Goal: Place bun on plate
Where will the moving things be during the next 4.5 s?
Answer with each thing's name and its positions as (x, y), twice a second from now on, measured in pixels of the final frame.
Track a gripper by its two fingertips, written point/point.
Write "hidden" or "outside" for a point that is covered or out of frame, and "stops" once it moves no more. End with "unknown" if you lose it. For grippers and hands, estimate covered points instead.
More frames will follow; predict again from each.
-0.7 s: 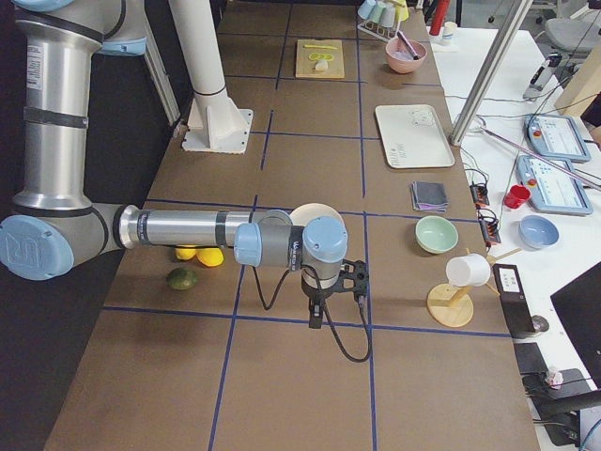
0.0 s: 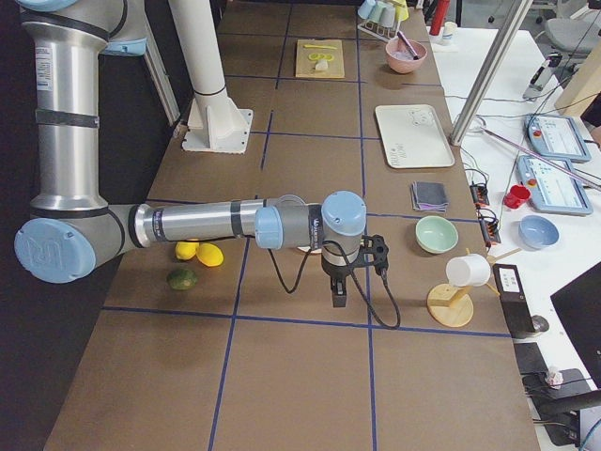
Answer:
cream round plate: (316, 227) (316, 227) (316, 227) (314, 227) (312, 226) (323, 199) (329, 168) (322, 138) (319, 131) (318, 133)
black robot gripper: (339, 307)/(339, 301) (330, 290)/(330, 283) (321, 273)/(321, 265) (315, 264)/(315, 258) (310, 259)/(310, 254) (321, 230)/(321, 225) (327, 194)/(327, 190) (320, 158)/(320, 155) (318, 151)/(318, 147) (318, 154)/(318, 148)

